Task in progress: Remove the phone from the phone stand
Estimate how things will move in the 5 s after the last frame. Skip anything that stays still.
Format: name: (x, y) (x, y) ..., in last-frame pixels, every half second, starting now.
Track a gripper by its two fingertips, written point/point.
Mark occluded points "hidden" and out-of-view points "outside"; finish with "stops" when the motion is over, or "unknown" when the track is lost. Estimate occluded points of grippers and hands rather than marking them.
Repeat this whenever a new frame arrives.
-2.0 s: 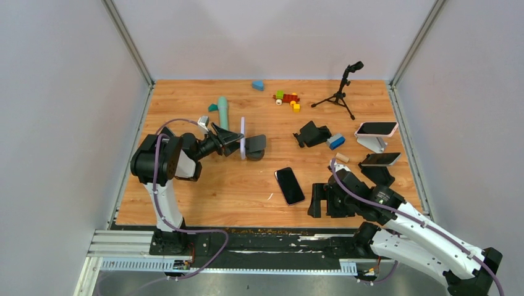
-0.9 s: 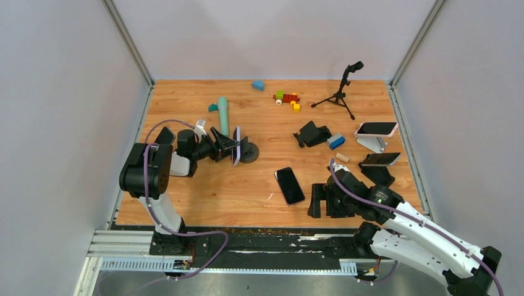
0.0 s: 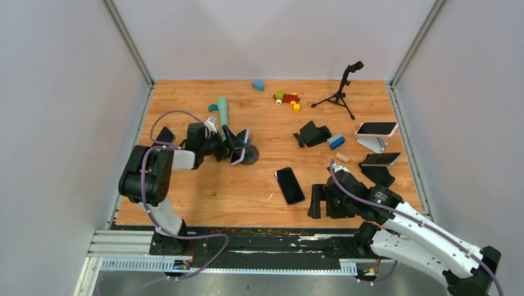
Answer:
robot's left gripper: (235, 153)/(246, 145) (232, 152)/(246, 145) (233, 152)/(246, 145) (234, 151)/(246, 145) (235, 149)/(246, 143) (232, 149)/(242, 142) (232, 154)/(239, 145) (234, 151)/(237, 142) (233, 152)/(236, 143) (228, 157)/(236, 149) (226, 159)/(238, 150)

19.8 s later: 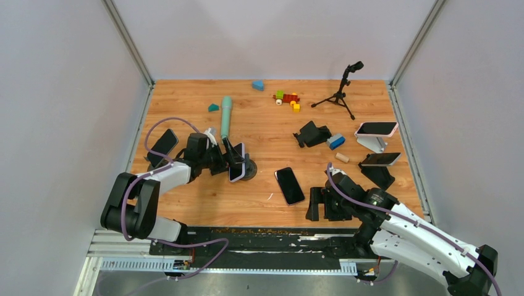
robot's left gripper: (229, 168)/(244, 160) (229, 166)/(242, 159) (232, 162)/(240, 158) (226, 151)/(242, 145) (225, 146)/(241, 140) (228, 148)/(244, 142) (230, 152)/(245, 146) stops

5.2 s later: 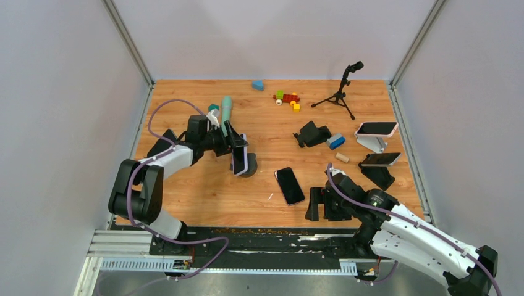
phone in lavender case: (240, 155) (240, 147) (244, 144) (269, 145) (265, 151) (264, 154) stops
robot's left gripper: (235, 149)/(247, 143) (234, 140)/(245, 134) (237, 138)/(250, 133) (262, 136)/(277, 135) (258, 141)/(276, 142) (259, 145)/(276, 147) (252, 149)/(273, 152) (251, 138)/(273, 142) (256, 135)/(277, 141) (206, 128)/(231, 130) (203, 132)/(227, 135)
robot's right gripper: (306, 217)/(329, 216) (306, 217)/(329, 216) (307, 216)/(329, 216) (308, 215)/(330, 214) (310, 215)/(332, 214) (310, 215)/(333, 214) (310, 213)/(332, 212) (312, 184)/(337, 185) (332, 171)/(358, 177) (321, 181)/(346, 184) (319, 176)/(346, 179)

